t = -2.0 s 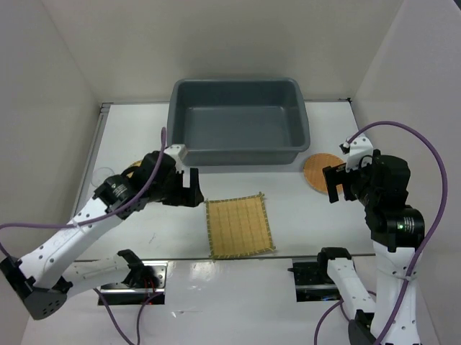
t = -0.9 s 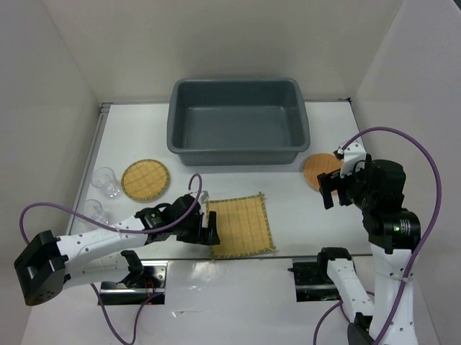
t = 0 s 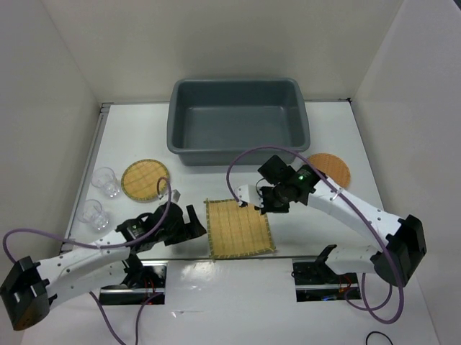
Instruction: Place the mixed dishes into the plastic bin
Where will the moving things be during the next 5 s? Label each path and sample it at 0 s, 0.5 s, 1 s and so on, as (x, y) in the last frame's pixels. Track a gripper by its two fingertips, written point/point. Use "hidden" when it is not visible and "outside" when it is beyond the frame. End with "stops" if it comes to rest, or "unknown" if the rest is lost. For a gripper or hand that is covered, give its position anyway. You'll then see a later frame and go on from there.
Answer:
square bamboo mat: (238, 226) (238, 226) (238, 226) (233, 226) (243, 218) (247, 202) (248, 124) (258, 93) (260, 123) (263, 126) (264, 131)
robot's left gripper: (184, 237)/(205, 231) (198, 229)/(218, 222) (199, 230)/(220, 223) (203, 231)/(221, 224) (222, 225)/(226, 223) (234, 216)/(235, 216) (230, 146)/(231, 146) (247, 96)/(248, 96) (252, 126)/(252, 126) (254, 128)/(254, 128) (248, 136)/(259, 126)
robot's right gripper: (271, 209)/(271, 209) (264, 221)/(264, 221) (260, 226)/(260, 226) (255, 225)/(255, 225) (259, 225)/(259, 225) (262, 212)/(262, 212) (310, 172)/(338, 159) (334, 179)/(364, 178) stops

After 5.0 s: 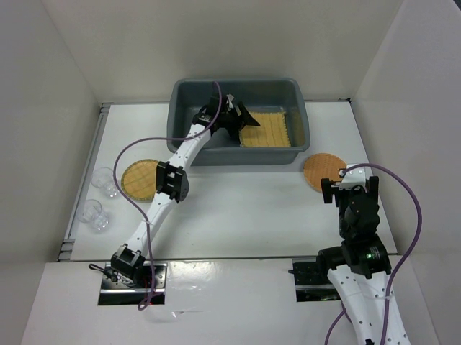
round orange woven plate: (326, 173) (326, 173) (326, 173) (326, 173) (326, 173) (323, 174) (310, 180) (330, 180) (291, 131) (260, 107) (261, 119)
robot's left gripper: (248, 136)/(259, 126) (226, 130)/(243, 120) (211, 109)/(234, 104) (210, 108)/(237, 107) (172, 149)/(201, 147) (177, 161)/(204, 156) (177, 168)/(204, 161) (176, 173)/(202, 166) (177, 167)/(203, 161) (166, 165)/(193, 157) (157, 177)/(182, 164)
robot's right gripper: (333, 180)/(364, 179) (332, 180)/(362, 177) (345, 145)/(373, 140) (336, 177)/(359, 172) (335, 182)/(354, 182) (332, 170)/(340, 174) (322, 181)/(322, 181) (342, 182)/(342, 182) (363, 91)/(364, 91) (272, 99)/(272, 99) (269, 116)/(270, 116)

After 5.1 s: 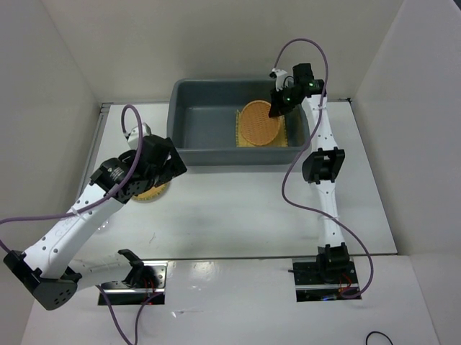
round yellow bamboo plate: (145, 180) (145, 180) (145, 180) (145, 180) (145, 180) (145, 180) (145, 179) (147, 173) (153, 164) (147, 160) (142, 130)
robot's left gripper: (156, 178)/(182, 165) (157, 179)/(182, 166) (153, 182)/(179, 171) (152, 196)/(163, 175) (150, 204)/(150, 182) (143, 216)/(139, 195) (145, 207)/(143, 184) (154, 190)/(151, 170) (155, 179)/(155, 179) (146, 178)/(146, 178) (141, 155)/(141, 155)
robot's right gripper: (270, 116)/(271, 115) (270, 126)/(281, 121) (274, 108)/(292, 101) (306, 129)/(326, 122) (320, 163)/(345, 158) (321, 171)/(346, 169) (328, 172)/(354, 171) (331, 173)/(358, 171) (332, 173)/(358, 172) (332, 173)/(359, 171) (328, 173)/(355, 170)

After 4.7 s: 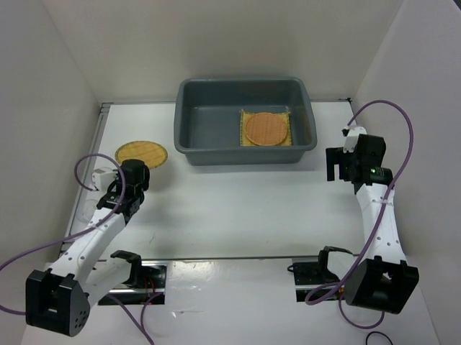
round yellow bamboo plate: (141, 155) (143, 108) (208, 81) (266, 93) (271, 119) (270, 122) (269, 124) stops
clear cup: (106, 182) hidden hidden (106, 182) (106, 182) (106, 182) hidden hidden hidden hidden (105, 162)
robot's left gripper: (143, 168)/(143, 168) (141, 125)/(141, 125) (198, 90)/(198, 90) (258, 91)/(258, 91) (254, 125)/(254, 125) (252, 128)/(254, 125) (220, 112)/(235, 101) (113, 128)/(133, 114) (94, 171)/(110, 154) (105, 181)/(118, 168) (111, 131)/(111, 130)
robot's right gripper: (331, 172)/(357, 170) (328, 174)/(354, 171) (328, 181)/(355, 176) (336, 180)/(365, 176) (334, 180)/(363, 175) (334, 180)/(362, 175) (331, 180)/(359, 174) (323, 180)/(349, 172) stops

